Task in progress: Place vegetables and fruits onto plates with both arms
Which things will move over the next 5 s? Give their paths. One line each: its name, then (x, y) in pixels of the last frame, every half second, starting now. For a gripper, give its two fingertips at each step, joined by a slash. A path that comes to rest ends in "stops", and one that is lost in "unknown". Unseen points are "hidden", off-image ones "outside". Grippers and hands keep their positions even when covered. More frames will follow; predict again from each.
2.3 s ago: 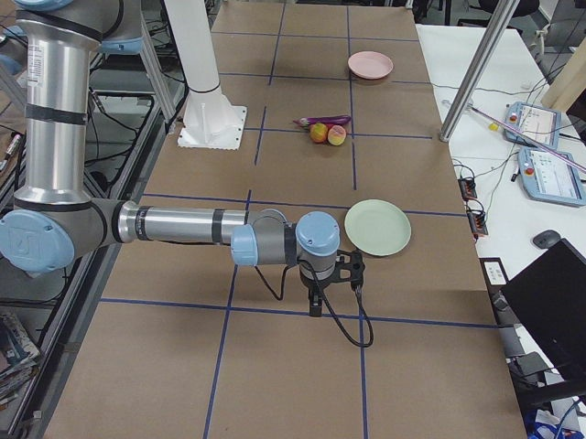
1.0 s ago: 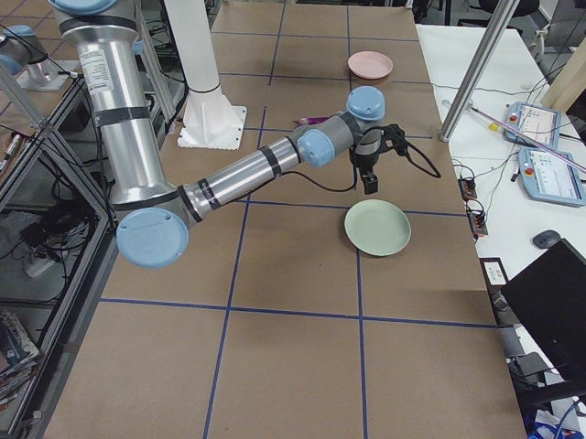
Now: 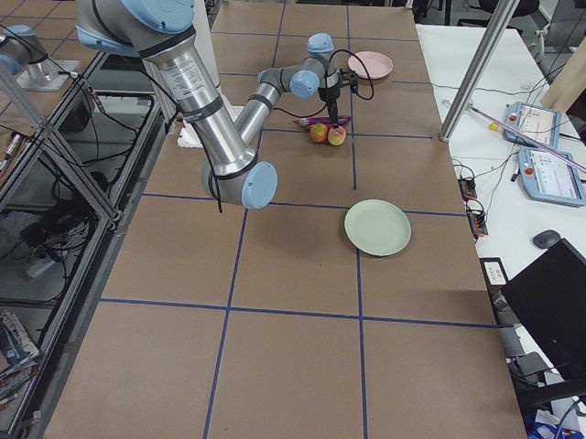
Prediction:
red-yellow pomegranate: (319, 133) (319, 133) (320, 130) (322, 126) (324, 123) (341, 155) (360, 192) (370, 220) (366, 232) (362, 233) (361, 233)
robot's right gripper: (334, 113)/(336, 128) (328, 111)/(329, 124) (323, 121)/(324, 133) (320, 125)/(321, 136) (323, 118)/(324, 127) (353, 120)/(356, 131) (374, 171)/(382, 186) (369, 212)/(377, 228) (370, 206)/(380, 226) (377, 155)/(384, 175) (353, 121)/(356, 137)

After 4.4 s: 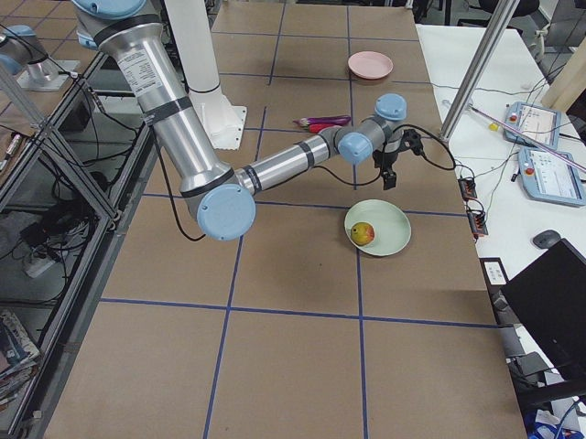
pink-yellow peach: hidden hidden hidden (337, 135) (343, 131) (353, 147) (365, 176) (377, 204) (363, 212) hidden hidden
robot's right gripper: (377, 167)/(386, 187) (359, 124)/(362, 141) (340, 120)/(342, 134) (333, 128)/(335, 141) (335, 127)/(336, 138) (360, 130)/(363, 141) (383, 171)/(390, 185) (374, 197)/(382, 212) (380, 191)/(389, 210) (400, 206)/(411, 230) (354, 257)/(359, 287)

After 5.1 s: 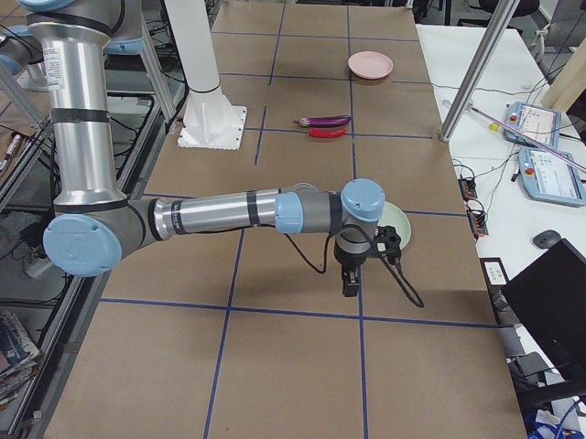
purple eggplant: (324, 121) (324, 121) (324, 121) (324, 121) (323, 120) (321, 119) (337, 100) (357, 79) (364, 72) (370, 65) (373, 62)
robot's left gripper: outside (345, 34)/(344, 41) (333, 77)/(333, 89) (330, 102)/(332, 115) (328, 110)/(330, 122) (326, 114)/(328, 124) (333, 111)/(335, 116) (366, 73)/(367, 77) (380, 52)/(380, 56) (376, 51)/(375, 58) (373, 49)/(373, 58)
robot's right gripper: (344, 261)/(347, 292) (315, 269)/(314, 301) stops

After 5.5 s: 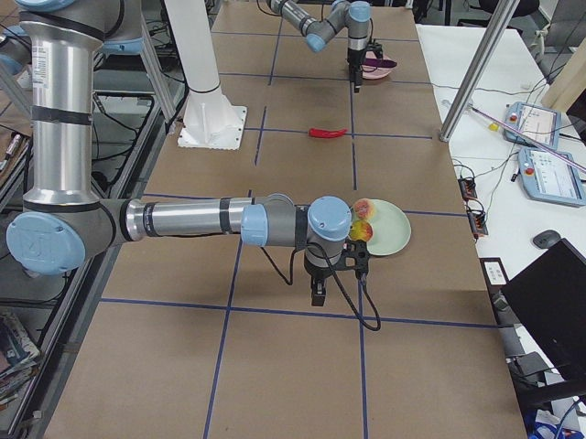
red chili pepper: (326, 133) (326, 133) (332, 127) (339, 121) (349, 107) (363, 85) (374, 68) stops
robot's left gripper: (352, 83)/(356, 92) (322, 115)/(324, 127) (315, 124)/(316, 136) (321, 128)/(321, 131) (351, 100)/(352, 103) (373, 61)/(373, 64) (372, 51)/(369, 59) (372, 41)/(368, 52) (370, 12)/(365, 20) outside outside

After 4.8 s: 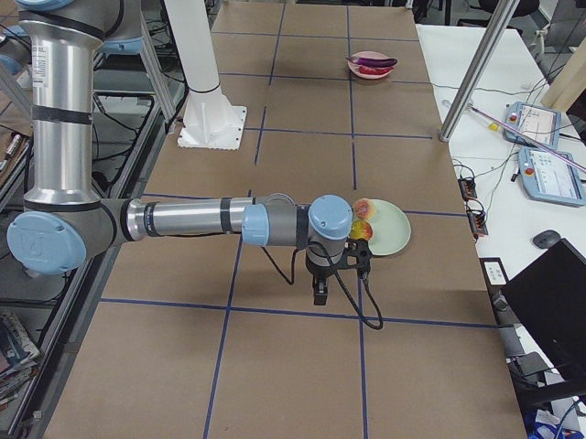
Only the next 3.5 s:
robot's right gripper: (318, 267)/(318, 299) (318, 267)/(319, 298) (314, 270)/(314, 301) (305, 275)/(304, 307) (299, 280)/(296, 312) (302, 277)/(301, 309) (304, 275)/(303, 306) (305, 273)/(304, 305)

